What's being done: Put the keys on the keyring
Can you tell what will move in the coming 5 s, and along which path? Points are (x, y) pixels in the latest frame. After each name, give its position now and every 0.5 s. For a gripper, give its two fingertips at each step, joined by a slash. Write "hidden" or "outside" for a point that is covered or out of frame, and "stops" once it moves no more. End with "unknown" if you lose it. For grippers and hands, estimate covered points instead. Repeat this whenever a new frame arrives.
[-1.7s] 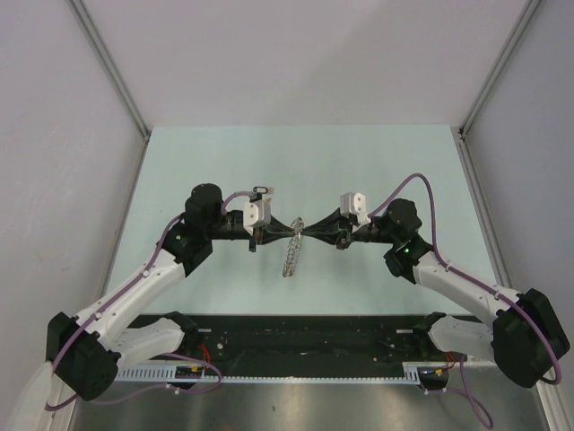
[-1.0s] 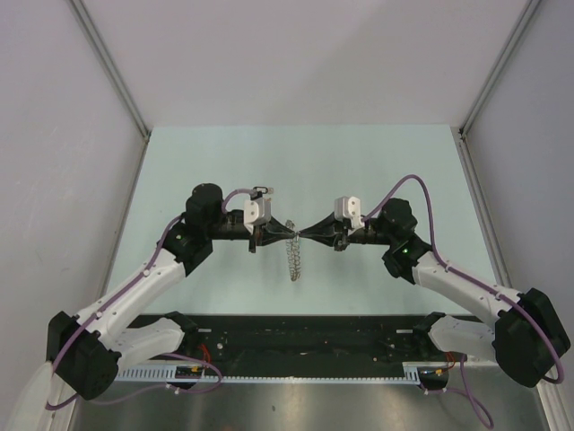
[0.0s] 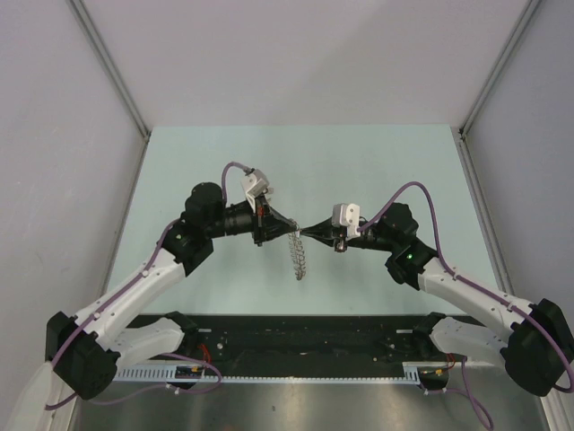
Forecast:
metal disc with keyrings: (297, 251) (294, 248) (293, 249) (295, 258) (296, 266) (298, 258) (292, 252) (295, 251) (296, 259) (299, 263) (301, 265)
robot's left gripper: (296, 225)/(296, 225) (292, 224)/(292, 224) (283, 216)/(289, 225) (290, 220)/(292, 243) (297, 239)/(297, 251) (297, 245)/(297, 245) (295, 234)/(295, 234) (295, 228)/(295, 228) (287, 219)/(295, 230) (286, 218)/(291, 235) (295, 239)/(296, 252)
robot's right gripper: (300, 231)/(300, 231) (299, 231)/(299, 231) (300, 239)/(300, 239) (300, 242)/(300, 242) (300, 243)/(300, 243) (302, 241)/(302, 241) (301, 237)/(301, 237) (299, 235)/(299, 235) (298, 240)/(298, 240) (300, 245)/(300, 245) (300, 246)/(300, 246)

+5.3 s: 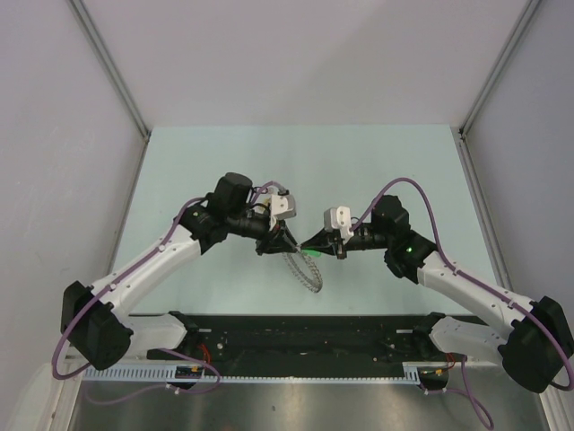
metal disc with keyrings: (302, 266) (311, 263) (296, 258) (299, 259) (300, 260) (301, 263) (301, 263) (299, 260) (298, 257) (296, 252) (295, 260)
key with green tag: (310, 252) (310, 251) (310, 248) (309, 249) (309, 250) (309, 251) (309, 249) (309, 246) (306, 244) (305, 242) (307, 246)
robot's left gripper: (297, 246)/(297, 250) (298, 249)/(298, 249) (291, 238)/(291, 238) (294, 233)/(295, 236) (289, 230)/(292, 243) (294, 240)/(295, 248) (297, 242)/(297, 247) (296, 243)/(296, 243) (293, 237)/(293, 237) (295, 232)/(295, 232) (281, 212)/(293, 229)

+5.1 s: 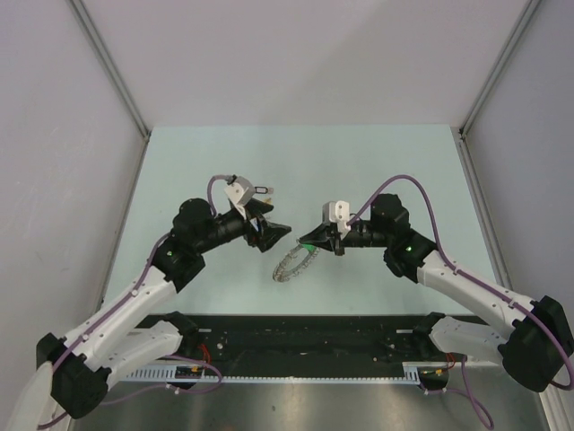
metal disc with keyrings: (295, 261) (302, 252) (299, 243) (295, 228) (293, 246) (293, 256) stops
key with green tag: (308, 247) (307, 244) (305, 233) (301, 225) (306, 260) (312, 281) (312, 286) stops
robot's left gripper: (273, 207)/(290, 226) (229, 194)/(257, 209) (207, 204)/(238, 215) (192, 209)/(226, 215) (191, 209)/(225, 215) (192, 209)/(225, 215) (196, 210)/(229, 217) stops
robot's right gripper: (299, 239)/(299, 239) (301, 234)/(301, 234) (299, 224)/(299, 224) (296, 210)/(296, 210) (299, 258)/(299, 258) (304, 276)/(304, 276) (310, 272)/(316, 263) (317, 274)/(321, 268) (316, 280)/(318, 274) (314, 276)/(316, 270) (312, 275)/(314, 268)

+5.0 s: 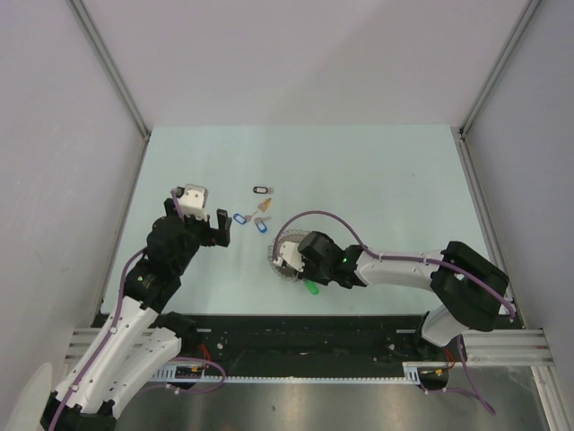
metal disc with keyrings: (292, 255) (292, 256) (291, 251) (283, 247) (279, 253) (278, 265) (279, 265) (280, 265) (281, 266) (291, 264) (290, 260)
key with green tag: (311, 286) (311, 286) hidden (299, 262) (299, 271) (300, 286) (301, 288) (301, 287) (302, 288) (299, 274) (299, 266)
robot's left gripper: (196, 211)/(229, 217) (196, 211)/(229, 217) (210, 211)/(240, 222) (257, 220)/(274, 242) (259, 211)/(277, 235) (223, 205)/(252, 223) (221, 207)/(250, 224) (221, 208)/(250, 225) (223, 209)/(251, 226) (240, 215)/(263, 237) (271, 224)/(282, 247)
robot's right gripper: (313, 275)/(315, 268) (312, 271)/(312, 271) (308, 258)/(308, 258) (301, 241)/(301, 241) (297, 246)/(297, 246) (302, 270)/(302, 270) (308, 274)/(309, 271) (307, 273)/(308, 270) (306, 273)/(306, 273) (300, 258)/(300, 258) (297, 246)/(297, 246)

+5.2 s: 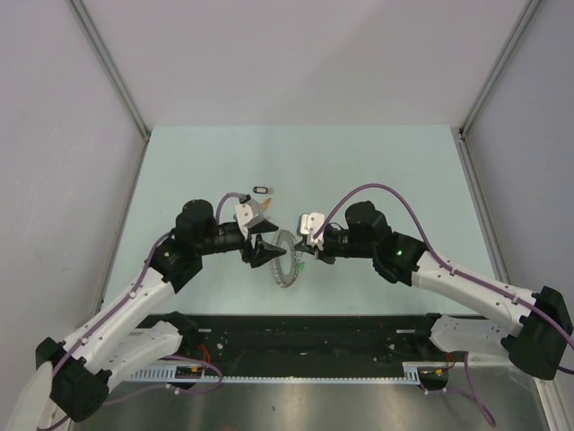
metal disc with keyrings: (286, 259) (292, 267) (297, 268) (300, 266) (294, 265) (292, 263) (285, 261) (292, 250) (292, 257) (289, 261) (286, 264)
robot's left gripper: (279, 229)/(286, 250) (289, 242)/(291, 252) (292, 246)/(293, 252) (294, 252)/(294, 252) (293, 252)/(293, 252) (291, 249)/(291, 249) stops
robot's right gripper: (295, 246)/(295, 246) (294, 248)/(294, 248) (294, 248)/(294, 248) (294, 249)/(294, 249) (296, 245)/(298, 238) (301, 241)/(304, 229) (295, 248)/(298, 235) (304, 222)/(310, 211) (303, 228)/(307, 216) (296, 243)/(299, 230) (296, 247)/(297, 237)

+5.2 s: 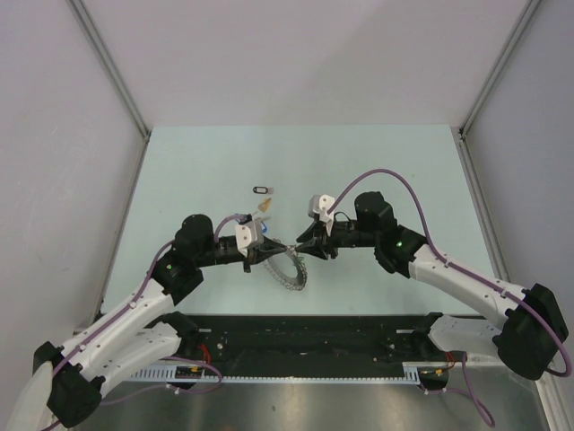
key with green tag: (300, 261) (298, 262) (292, 263) (293, 262) (295, 261) (293, 265) (292, 266) (294, 269) (297, 273) stops
robot's right gripper: (296, 248)/(297, 240) (295, 250)/(295, 249) (297, 250)/(297, 248) (293, 245)/(293, 243) (290, 248)/(291, 241) (289, 247)/(289, 245) (289, 248)/(289, 248) (293, 249)/(293, 249) (294, 253)/(294, 253) stops

